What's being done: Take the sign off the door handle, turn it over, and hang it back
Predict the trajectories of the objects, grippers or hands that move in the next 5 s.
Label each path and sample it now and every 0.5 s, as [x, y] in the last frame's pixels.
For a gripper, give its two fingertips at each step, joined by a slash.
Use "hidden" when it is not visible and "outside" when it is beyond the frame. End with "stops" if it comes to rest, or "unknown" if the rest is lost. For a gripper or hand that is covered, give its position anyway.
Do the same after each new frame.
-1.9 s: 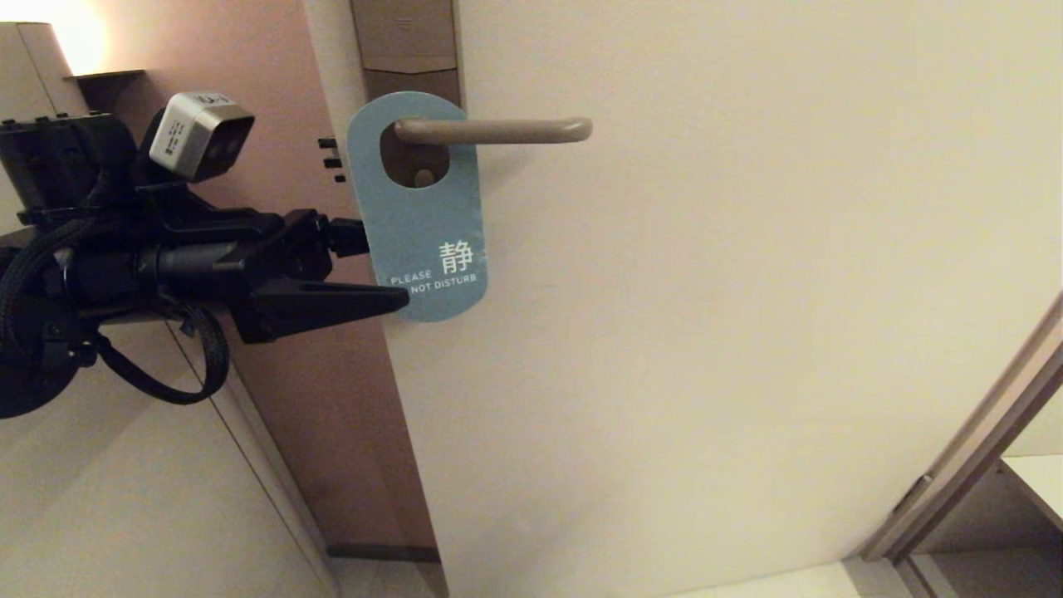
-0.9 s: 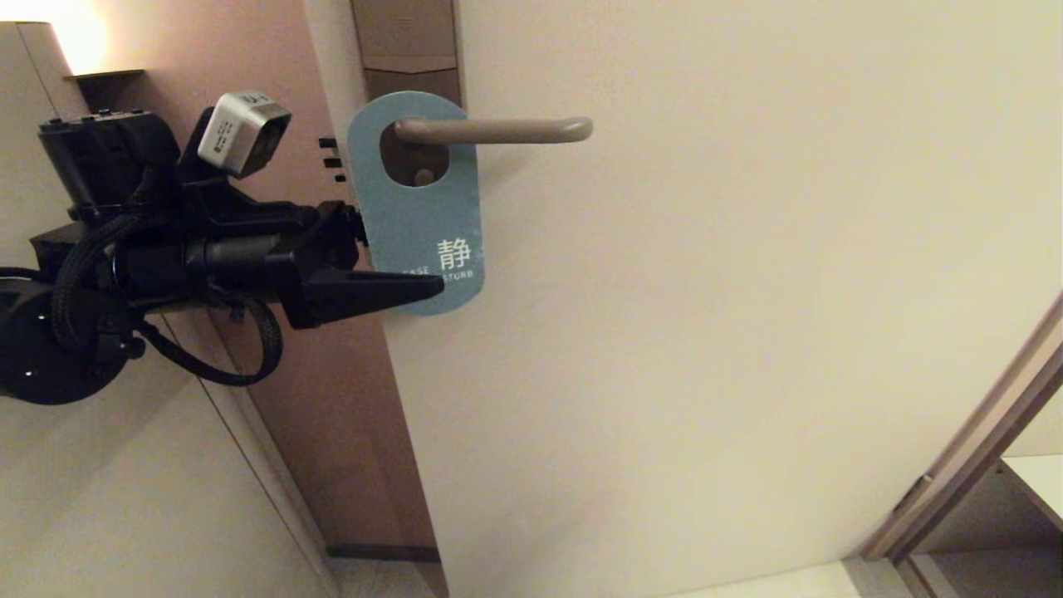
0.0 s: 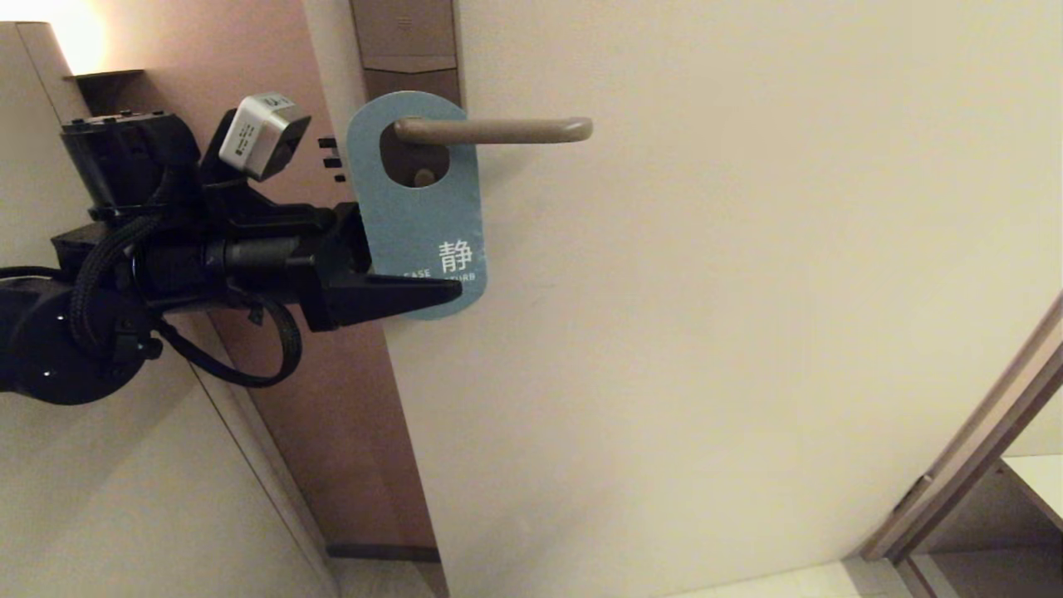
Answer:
blue do-not-disturb sign: [419, 206] [418, 201] [442, 206] [431, 207] [417, 206] [425, 204] [453, 205] [475, 200] [499, 189] [532, 172] [554, 166]
robot's left gripper: [458, 228]/[455, 286] [459, 220]/[458, 279] [454, 233]/[455, 240] [445, 239]/[446, 241] [431, 238]/[431, 239] [438, 238]/[439, 239] [464, 238]/[466, 239] [485, 248]/[488, 249] [510, 232]/[512, 233] [530, 213]/[532, 213] [551, 209]/[553, 210]

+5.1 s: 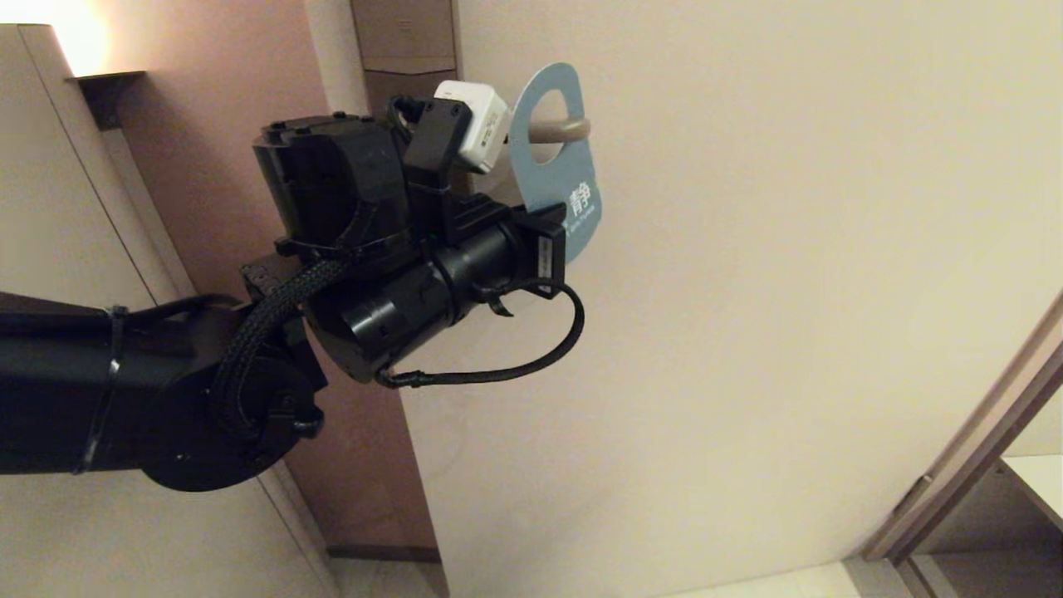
blue do-not-disturb sign: [556, 166] [575, 161] [620, 164] [667, 168] [713, 173] [702, 196] [674, 228] [681, 245] [683, 253] [689, 266] [692, 283]
robot's left gripper: [553, 208]/[556, 208] [574, 205]/[577, 206] [609, 215]/[612, 216] [651, 223]/[654, 224] [708, 238]/[711, 239] [700, 258]/[703, 260] [675, 281]/[676, 283] [677, 298]/[679, 299] [683, 304]/[684, 306] [687, 317]/[689, 319] [684, 338]/[685, 340]
robot's right gripper: outside outside outside outside outside outside outside outside outside [1038, 517]/[1039, 514] [969, 555]/[969, 552]

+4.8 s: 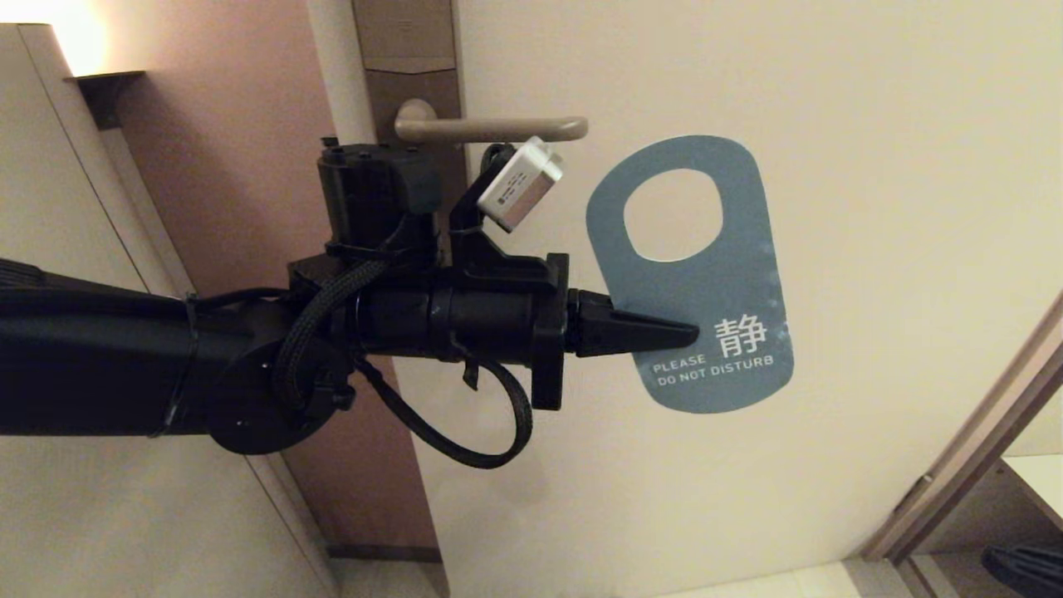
blue do-not-disturb sign: [693, 274] [691, 296] [688, 302] [667, 286] [678, 285] [696, 287] [721, 305] [765, 343] [804, 373] [820, 386] [826, 390]
robot's left gripper: [686, 330]/[687, 332] [684, 350]/[685, 353] [683, 354]/[683, 356] [661, 323]/[662, 324] [654, 324]/[655, 326] [667, 331]/[669, 333] [713, 361]/[715, 363] [742, 403]/[744, 407] [771, 437]/[773, 441] [784, 451]/[786, 455] [788, 452]/[790, 456]
robot's right gripper: [990, 550]/[989, 547] [928, 520]/[928, 518] [868, 470]/[868, 468] [837, 476]/[837, 474] [812, 459]/[812, 457] [801, 462]/[800, 460] [801, 484]/[794, 444] [809, 525]/[792, 431] [808, 528]/[785, 410] [800, 571]/[761, 420] [793, 572]/[755, 420]

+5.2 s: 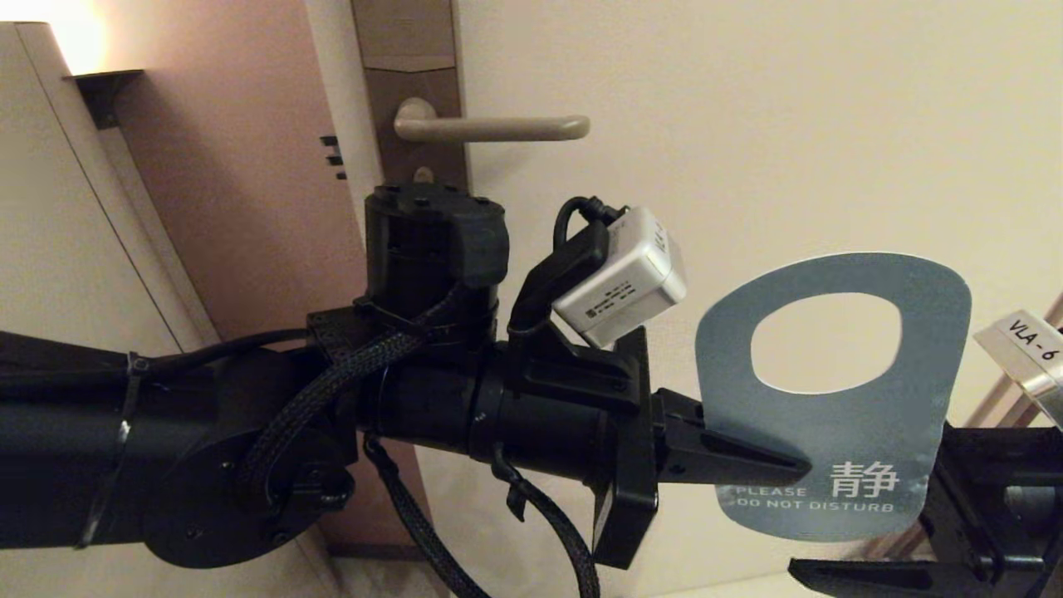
blue do-not-disturb sign: [830, 395] [836, 405] [820, 403] [810, 406] [792, 391] [786, 383] [780, 378] [776, 375] [784, 367] [795, 353] [801, 339]
robot's left gripper: [790, 458]/[792, 463] [795, 470]/[797, 474] [786, 466]/[788, 470] [779, 472]/[780, 476] [769, 449]/[792, 507] [738, 421]/[786, 549] [643, 384]/[683, 508] [555, 371]/[584, 490] [510, 408]/[513, 419] [400, 390]/[401, 392] [269, 412]/[270, 414]
robot's right gripper: [788, 563]/[754, 414] [784, 553]/[751, 408] [767, 486]/[762, 464] [766, 486]/[765, 482] [767, 492]/[766, 489] [767, 495]/[766, 492] [765, 487]/[765, 484] [765, 480]/[764, 477] [775, 468]/[775, 465] [785, 449]/[785, 446] [788, 430]/[789, 428]

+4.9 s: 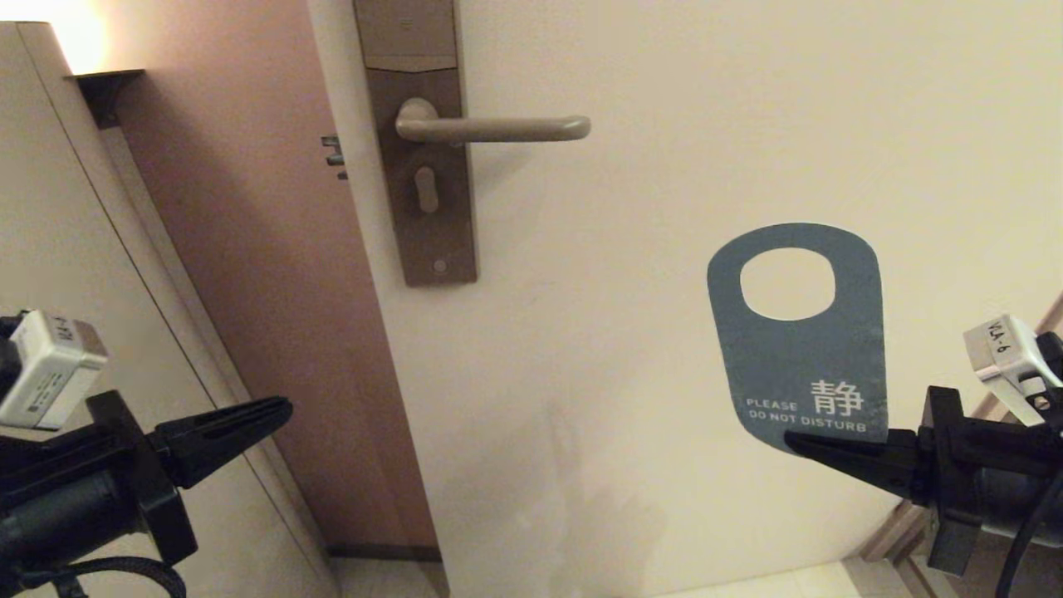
blue do-not-disturb sign: [799, 341] [812, 326] [825, 312] [828, 306] [827, 310] [839, 325] [866, 342] [869, 337] [873, 333] [861, 282] [844, 212]
robot's left gripper: [282, 408]/[283, 410] [169, 473]/[171, 474] [86, 593]/[88, 593] outside outside stops
robot's right gripper: [787, 433]/[788, 431] [807, 409]/[808, 407] [809, 403]/[809, 401] [808, 401]/[809, 399] [807, 400]/[808, 398] [815, 418]/[816, 416] [840, 438]/[840, 436] [843, 439]/[844, 437] [843, 433]/[844, 431] [830, 383]/[831, 381] [800, 325]/[801, 324]

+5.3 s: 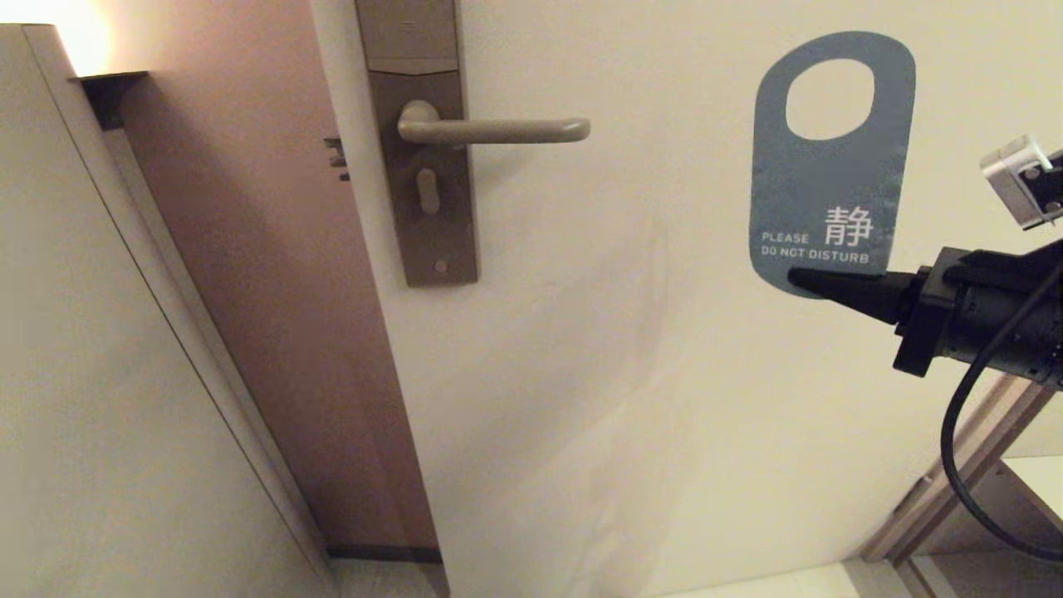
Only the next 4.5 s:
blue do-not-disturb sign: [832, 166] [787, 143] [740, 142] [700, 155] [667, 162] [640, 167] [622, 171] [604, 174] [581, 186] [575, 184]
robot's right gripper: [792, 271]/[793, 270] [759, 247]/[760, 247] [712, 247]/[714, 246] [688, 254]/[690, 253] [657, 260]/[659, 260] [635, 269]/[637, 268] [620, 260]/[622, 259] [602, 266]/[604, 265] [586, 277]/[588, 276] [584, 273]/[586, 272]

